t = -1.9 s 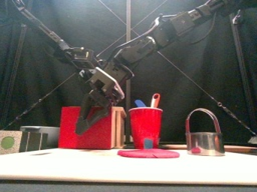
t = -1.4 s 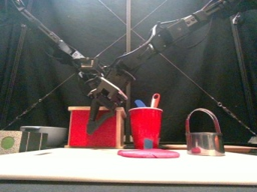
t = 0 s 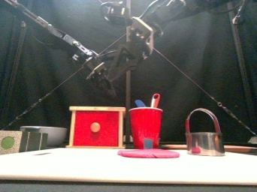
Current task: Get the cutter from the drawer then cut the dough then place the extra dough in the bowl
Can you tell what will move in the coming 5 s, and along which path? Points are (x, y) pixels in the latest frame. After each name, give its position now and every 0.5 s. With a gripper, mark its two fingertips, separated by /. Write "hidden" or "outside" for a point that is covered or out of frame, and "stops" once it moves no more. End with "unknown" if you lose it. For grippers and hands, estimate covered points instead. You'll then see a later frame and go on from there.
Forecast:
round metal cutter with handle: (205, 136) (205, 136) (205, 136) (205, 136) (196, 127) (168, 120) (150, 124) (148, 130) stops
robot's left gripper: (114, 91)/(115, 91) (117, 74)/(118, 73) (114, 58)/(115, 56) (110, 61)/(111, 60) (106, 71)/(107, 70) (102, 77)/(104, 75) (99, 81)/(100, 80) (98, 83)/(99, 81) (96, 85)/(98, 83) (104, 77)/(106, 74) (120, 69)/(121, 64)
robot's right gripper: (115, 74)/(115, 74) (168, 72)/(167, 72) (199, 71)/(187, 83) (207, 97)/(191, 105) (201, 105)/(194, 108) (165, 87)/(161, 91) (147, 93)/(145, 97) (146, 99)/(144, 102) (141, 77)/(137, 89) (166, 47)/(155, 65) (175, 55)/(164, 72)

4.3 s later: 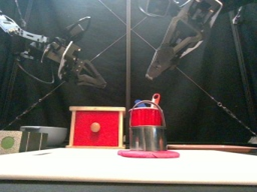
robot's left gripper: (98, 82)/(100, 80) (117, 68)/(118, 63) (117, 68)/(117, 63) (114, 81)/(113, 74) (117, 99)/(115, 90) (126, 106)/(127, 100) (127, 113)/(128, 109) (125, 118)/(125, 115) (123, 119)/(123, 116) (121, 126)/(119, 124) (119, 134)/(116, 134)
robot's right gripper: (156, 59)/(148, 74) (175, 58)/(164, 74) (185, 68)/(172, 86) (171, 86)/(162, 104) (169, 82)/(159, 103) (169, 93)/(160, 111) (167, 101)/(161, 115) (164, 110)/(161, 119) (171, 120)/(167, 127) (177, 128)/(173, 133) (181, 132)/(176, 138)

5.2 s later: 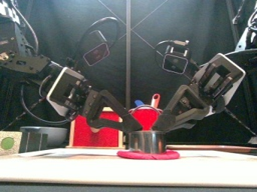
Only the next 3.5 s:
round metal cutter with handle: (147, 133) (146, 134) (145, 134) (145, 134) (145, 134) (145, 134) (145, 134) (148, 128)
flat pink dough: (148, 155) (147, 155) (146, 155) (145, 155) (145, 155) (145, 155) (145, 155) (151, 149)
robot's left gripper: (118, 136)/(115, 137) (116, 140)/(114, 140) (115, 143)/(111, 143) (115, 142)/(112, 143) (115, 142)/(112, 143) (115, 142)/(112, 143) (114, 145)/(111, 145) (119, 124)/(115, 120)
robot's right gripper: (181, 134)/(176, 139) (179, 136)/(174, 141) (178, 141)/(173, 145) (177, 143)/(173, 146) (178, 145)/(174, 148) (179, 146)/(175, 149) (179, 146)/(175, 149) (175, 128)/(171, 131)

